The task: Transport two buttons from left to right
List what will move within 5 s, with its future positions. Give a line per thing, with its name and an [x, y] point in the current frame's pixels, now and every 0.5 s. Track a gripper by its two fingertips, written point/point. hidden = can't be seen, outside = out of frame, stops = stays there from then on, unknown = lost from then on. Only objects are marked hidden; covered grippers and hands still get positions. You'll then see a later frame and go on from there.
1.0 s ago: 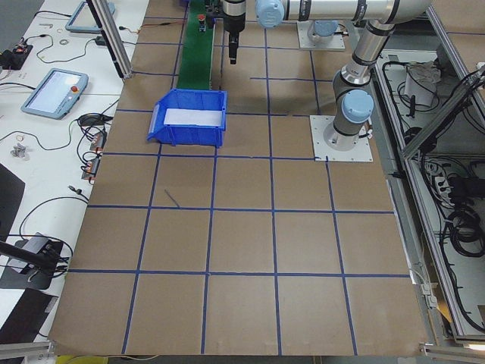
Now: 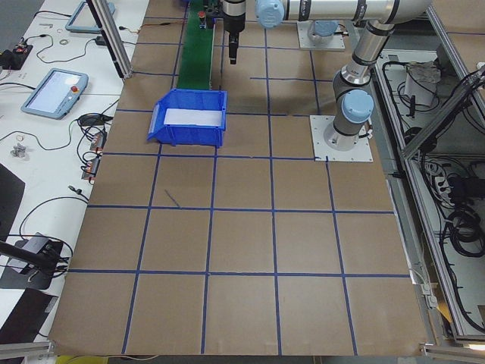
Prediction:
robot's right gripper: [206, 11]/[207, 2] [206, 12]/[206, 3] [202, 14]/[203, 5] [202, 17]/[203, 8] [203, 15]/[203, 10] outside outside outside outside outside outside

